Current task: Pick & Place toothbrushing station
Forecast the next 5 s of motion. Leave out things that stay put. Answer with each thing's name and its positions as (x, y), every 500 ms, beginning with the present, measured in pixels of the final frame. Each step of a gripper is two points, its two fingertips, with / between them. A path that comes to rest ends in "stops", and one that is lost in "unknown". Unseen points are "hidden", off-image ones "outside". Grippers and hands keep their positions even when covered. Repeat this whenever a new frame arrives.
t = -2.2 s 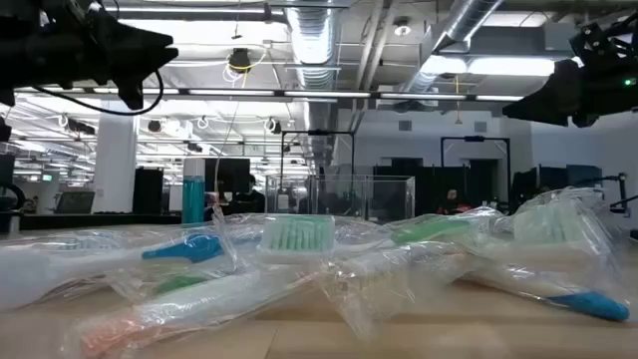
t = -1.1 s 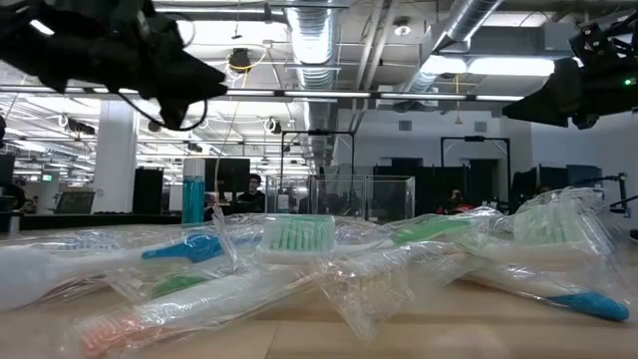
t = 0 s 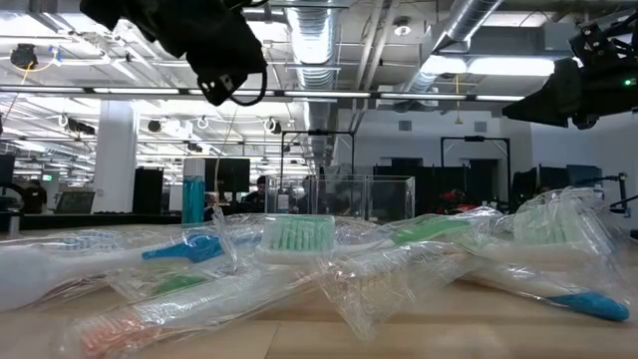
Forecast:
wrapped white toothbrush with light blue grip: (164, 244) (164, 244) (164, 244) (164, 244) (164, 244) (164, 244) (164, 244) (164, 244) (164, 244) (172, 190) (220, 69)
robot's left gripper: (264, 70)/(259, 56) (250, 118)/(249, 102) (216, 117)/(214, 98) (182, 130)/(179, 110) (133, 205)/(129, 188) (139, 230)/(135, 211) (145, 240)/(142, 224) (131, 258)/(126, 243) (132, 248)/(131, 247) (144, 192)/(144, 192) (199, 32)/(199, 32)
robot's right gripper: (503, 111)/(507, 113) (503, 111)/(507, 113) (503, 111)/(507, 113) (503, 111)/(507, 113) (503, 111)/(507, 113) (503, 111)/(507, 113) (503, 111)/(507, 113) (503, 111)/(507, 113) (503, 111)/(507, 113) (503, 108)/(507, 111) (500, 90)/(502, 94)

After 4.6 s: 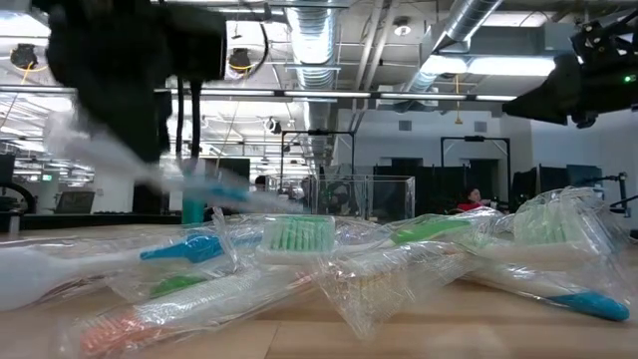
wrapped white toothbrush with light blue grip: (174, 177) (231, 42) (260, 43) (290, 44) (313, 45) (315, 47) (315, 45) (316, 46) (318, 52) (318, 55) (345, 57)
robot's left gripper: (157, 155)/(157, 155) (212, 23)/(212, 23) (271, 43)/(271, 43) (289, 44)/(289, 44) (303, 37)/(303, 37) (305, 36)/(305, 36) (305, 33)/(305, 33) (305, 33)/(305, 33) (307, 29)/(307, 27) outside (283, 1)/outside
robot's right gripper: (503, 106)/(507, 109) (500, 86)/(501, 90) (495, 55)/(495, 59) (439, 28)/(440, 28) (385, 30)/(387, 26) (352, 47)/(355, 33) (322, 60)/(325, 41) (315, 56)/(317, 46) (316, 53)/(316, 52) (316, 54)/(316, 53) (340, 37)/(341, 37)

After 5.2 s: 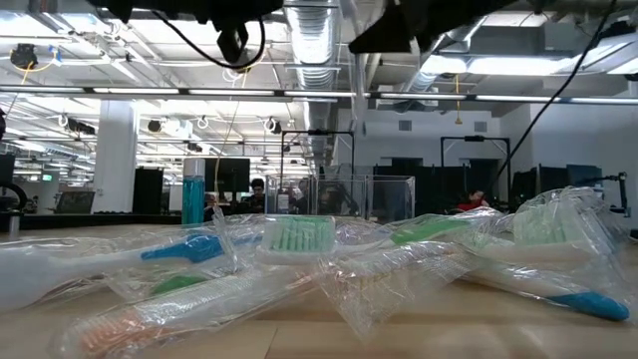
wrapped white toothbrush with light blue grip: (356, 58) (373, 90) (386, 121) (384, 137) (377, 149) (373, 160) (373, 175) (373, 181) stops
robot's left gripper: (281, 2)/outside outside outside (268, 4)/outside (268, 4)/outside (268, 4)/outside (268, 6)/(266, 0) (267, 4)/outside (238, 16)/(234, 10) (255, 44)/(244, 35) (301, 99)/(270, 96)
robot's right gripper: (353, 49)/(354, 49) (374, 85)/(375, 86) (383, 107)/(384, 107) (375, 131)/(375, 132) (370, 138)/(371, 140) (370, 142)/(374, 146) (371, 137)/(377, 144) (387, 113)/(391, 120) (386, 88)/(388, 96) stops

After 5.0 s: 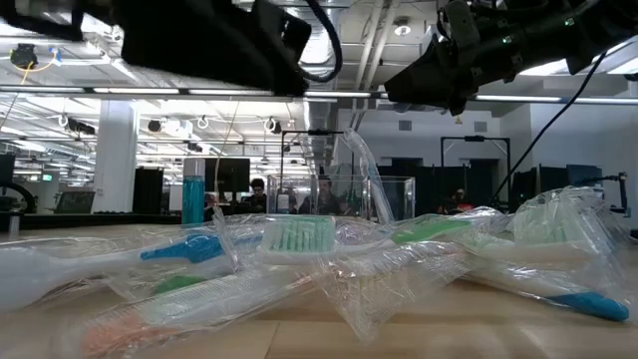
wrapped teal toothbrush with mint bristles: (274, 244) (274, 244) (274, 244) (275, 244) (284, 225) (313, 128) (318, 53) (322, 24) (313, 17) (308, 14) (320, 13)
robot's left gripper: (301, 99)/(270, 96) (283, 164)/(246, 176) (275, 195)/(236, 212) (269, 206)/(230, 226) (272, 244)/(232, 268) (265, 221)/(259, 224) (304, 47)/(303, 47) (333, 34)/(333, 34) (306, 17)/(306, 16) (304, 28)/(304, 27) (322, 27)/(322, 27)
robot's right gripper: (385, 88)/(388, 96) (385, 88)/(388, 97) (385, 88)/(388, 96) (385, 88)/(388, 96) (385, 88)/(388, 96) (385, 88)/(388, 97) (386, 90)/(388, 98) (386, 90)/(388, 98) (384, 83)/(386, 91) (380, 41)/(380, 53) (384, 4)/(382, 18)

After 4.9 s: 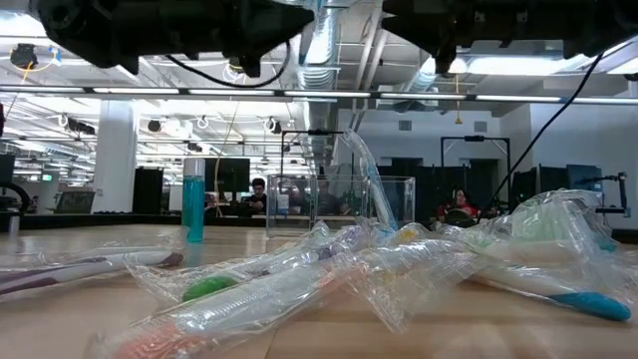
wrapped teal toothbrush with mint bristles: (314, 12) (346, 19) (378, 26) (376, 26) (375, 26) (373, 26) (361, 29) (335, 47) (317, 58) (314, 58) (314, 63)
robot's left gripper: (313, 21)/(313, 21) (356, 32)/(356, 31) (375, 43)/(375, 42) (374, 45)/(375, 42) (373, 41)/(374, 37) (373, 43)/(374, 38) (319, 8)/outside (314, 9)/outside (314, 9)/outside (314, 19)/(314, 6) (333, 32)/(335, 19)
robot's right gripper: (383, 8)/(382, 22) outside/(385, 3) outside/(385, 2) outside outside outside outside (333, 26)/(333, 26) (323, 25)/(323, 25) (321, 33)/(321, 33) (320, 35)/(320, 35)

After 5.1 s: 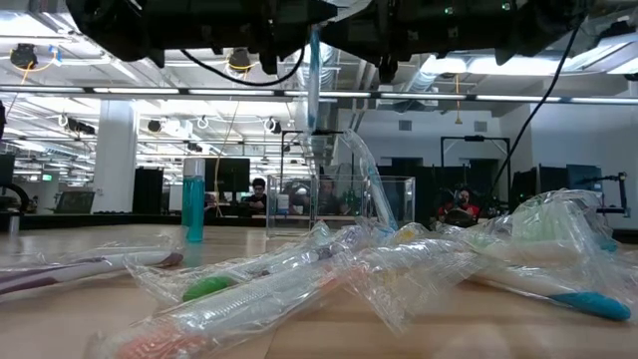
wrapped teal toothbrush with mint bristles: (314, 64) (318, 70) (304, 76) (289, 91) (291, 118) (294, 148) (292, 155) (294, 164) (294, 172) (288, 174) (282, 177)
robot's left gripper: (333, 25)/(335, 12) (333, 24)/(333, 23) (312, 21)/(312, 21) (300, 56)/(300, 56) (307, 82)/(307, 82) (312, 117)/(312, 116) (312, 123)/(313, 121) (310, 125)/(313, 121) (303, 118)/(311, 109) (283, 111)/(290, 101) (264, 77)/(266, 61)
robot's right gripper: (320, 36)/(320, 36) (321, 46)/(321, 46) (326, 67)/(328, 73) (334, 53)/(336, 62) (344, 25)/(344, 36) (344, 25)/(344, 37) (345, 29)/(345, 40) (345, 29)/(345, 40) (345, 31)/(345, 42) stops

